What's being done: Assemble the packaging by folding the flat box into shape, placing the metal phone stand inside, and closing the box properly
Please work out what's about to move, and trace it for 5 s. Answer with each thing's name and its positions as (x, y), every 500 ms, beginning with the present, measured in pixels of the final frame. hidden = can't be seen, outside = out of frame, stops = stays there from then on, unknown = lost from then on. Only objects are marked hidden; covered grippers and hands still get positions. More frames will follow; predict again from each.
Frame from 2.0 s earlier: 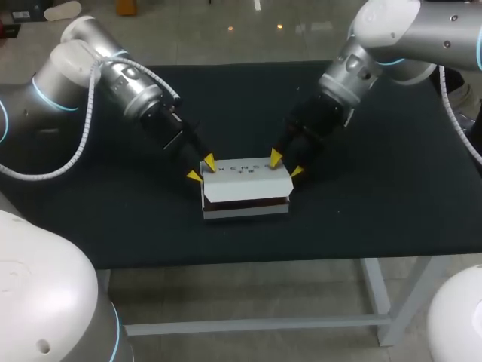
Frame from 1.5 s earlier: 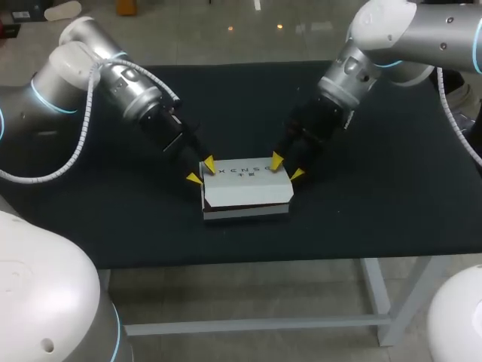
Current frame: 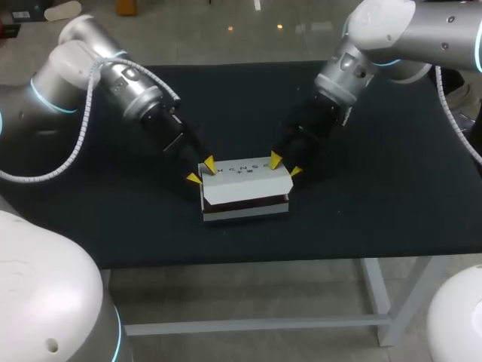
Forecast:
robot's right gripper: (284, 170) (285, 169) (285, 170) (285, 169) (285, 169) (284, 167) (284, 166) (283, 165) (283, 163) (282, 161) (281, 159)

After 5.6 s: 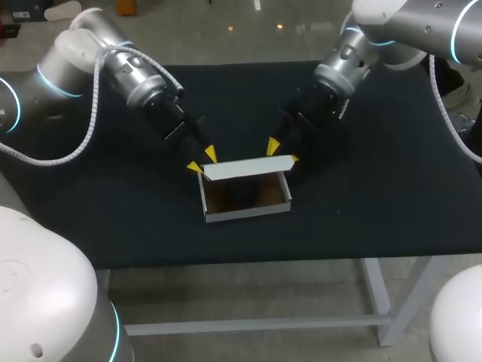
robot's left gripper: (205, 163) (205, 166) (204, 169) (204, 171) (203, 172) (200, 171) (195, 168) (183, 142) (188, 131) (190, 132) (204, 144)
robot's right gripper: (280, 158) (280, 160) (280, 166) (278, 168) stops

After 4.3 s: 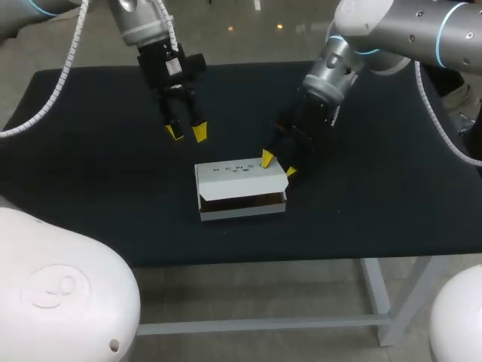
robot's left gripper: (188, 133) (203, 135) (207, 144) (219, 152) (217, 169) (219, 174) (224, 176) (225, 176) (228, 177) stops

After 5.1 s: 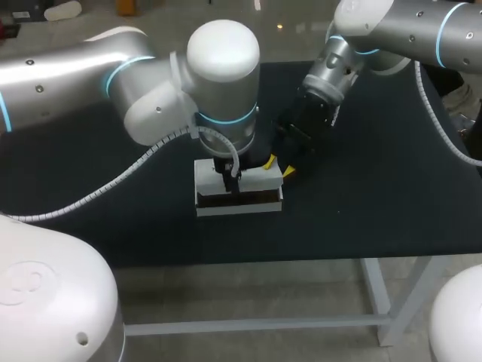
robot's left gripper: (230, 179) (231, 183) (232, 185) (232, 186) (232, 189) (232, 192) stops
robot's right gripper: (277, 170) (277, 170) (278, 171) (278, 171) (280, 172) (282, 172) (284, 171) (286, 170) (281, 176) (281, 182) (282, 185)

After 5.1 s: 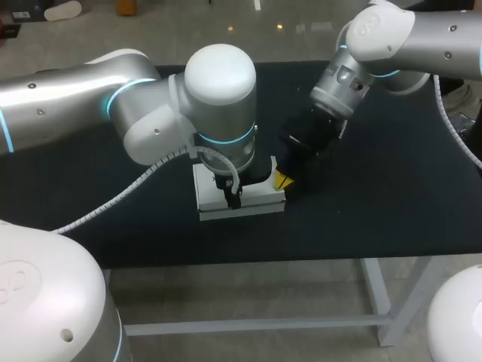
robot's left gripper: (232, 194) (231, 194) (217, 187) (210, 196) (210, 198) (209, 200) (209, 200) (208, 199) (208, 201) (216, 194) (221, 200)
robot's right gripper: (281, 185) (281, 185) (280, 186) (279, 186) (279, 187) (279, 188) (279, 192) (278, 187) (278, 195) (287, 168) (313, 131)

